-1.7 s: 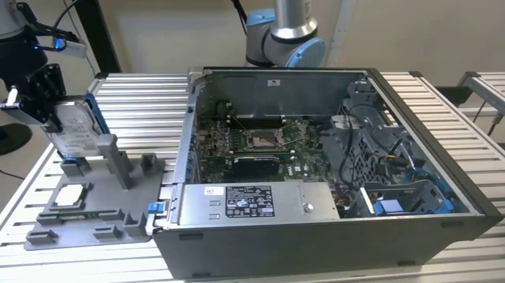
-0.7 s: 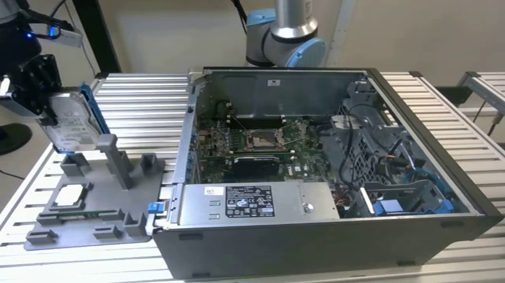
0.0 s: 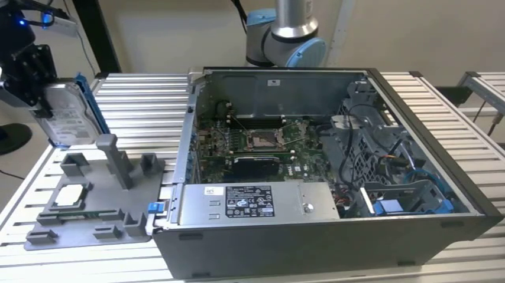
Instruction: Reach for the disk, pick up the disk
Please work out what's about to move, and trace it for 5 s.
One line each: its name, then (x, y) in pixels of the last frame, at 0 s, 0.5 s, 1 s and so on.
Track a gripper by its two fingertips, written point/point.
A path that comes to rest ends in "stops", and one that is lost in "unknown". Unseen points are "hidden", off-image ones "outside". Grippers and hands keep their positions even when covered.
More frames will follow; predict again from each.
hard disk in blue caddy: (68, 112) (63, 104) (58, 96) (52, 85) (45, 74) (38, 62) (32, 53) (27, 44) (22, 36) stops
black two-finger gripper: (43, 116)/(48, 110) (37, 107)/(42, 102) (32, 100)/(37, 94) (24, 89)/(30, 83) (17, 77)/(23, 72) (9, 65)/(16, 61) outside outside outside outside outside

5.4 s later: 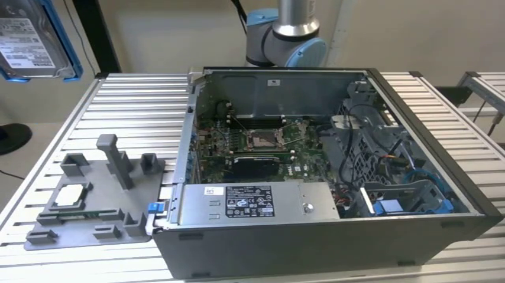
hard disk in blue caddy: (21, 34) (30, 34) (37, 34) (49, 34) (61, 34) (74, 34) (85, 34) (97, 34) (110, 34) (124, 34) (140, 34)
black two-finger gripper: outside outside (5, 29)/(13, 25) (17, 29)/(24, 25) (30, 29)/(37, 25) (44, 29)/(50, 25) (56, 29)/(62, 25) (69, 29)/(76, 25) (84, 29)/(90, 25) (99, 29)/(104, 25) (116, 29)/(121, 25)

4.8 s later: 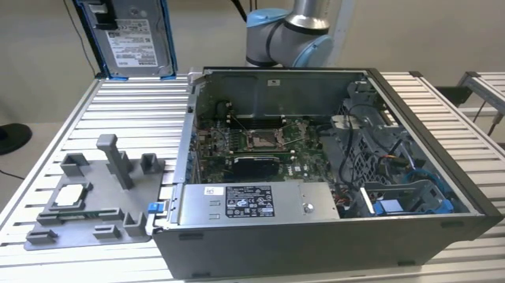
hard disk in blue caddy: (132, 34) (149, 34) (164, 34) (178, 34) (193, 34) (207, 34) (223, 34) (239, 33) (253, 33) (266, 33) (279, 33)
black two-finger gripper: (107, 29)/(112, 25) (125, 29)/(130, 25) (141, 29)/(145, 25) (156, 29)/(159, 25) (172, 29)/(174, 25) (188, 29)/(190, 25) (204, 29)/(206, 25) (222, 29)/(223, 25) (237, 29)/(238, 25) (250, 29)/(251, 25) (265, 29)/(265, 25)

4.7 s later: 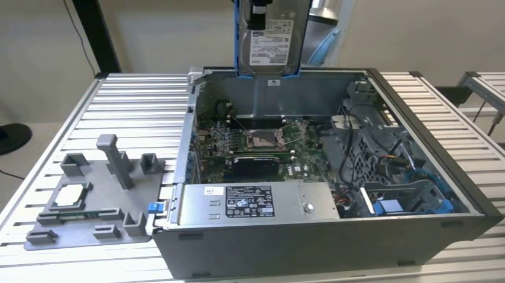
hard disk in blue caddy: (271, 33) (285, 33) (300, 33) (314, 32) (325, 32) (338, 32) (342, 32) (350, 32) (361, 32) (372, 32) (381, 32)
black two-finger gripper: (256, 29)/(256, 25) (271, 29)/(271, 25) (287, 30)/(286, 26) (302, 30)/(301, 26) (314, 30)/(312, 26) (327, 30)/(325, 26) (332, 30)/(330, 26) (340, 30)/(337, 26) (352, 30)/(349, 26) (364, 31)/(360, 27) (373, 31)/(370, 27)

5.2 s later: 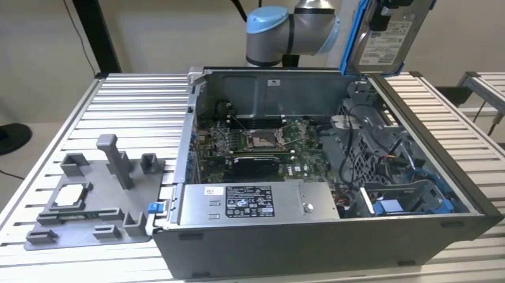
hard disk in blue caddy: (385, 32) (385, 32) (386, 33) (387, 34) (389, 35) (391, 37) (393, 38) (395, 40) (397, 41) (398, 42) (402, 45)
black two-finger gripper: (377, 31)/(373, 27) (377, 31)/(373, 27) (378, 31)/(374, 27) (380, 32)/(376, 28) (381, 34)/(377, 30) (383, 35)/(379, 31) (385, 37)/(380, 32) (386, 38)/(381, 33) (387, 39)/(383, 35) (389, 41)/(384, 36) (392, 43)/(387, 38)

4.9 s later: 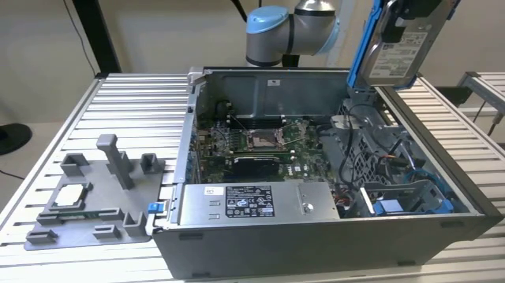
hard disk in blue caddy: (402, 44) (405, 47) (408, 49) (413, 53) (417, 56) (420, 60) (426, 66) (434, 74) (442, 82) (450, 90) (458, 98)
black two-finger gripper: (391, 42)/(387, 38) (395, 45)/(390, 41) (397, 47)/(392, 43) (401, 51)/(396, 46) (404, 55)/(399, 50) (407, 59)/(401, 53) (414, 66)/(408, 60) (423, 75)/(416, 69) (432, 85)/(425, 78) (442, 94)/(434, 87) (451, 103)/(443, 96)

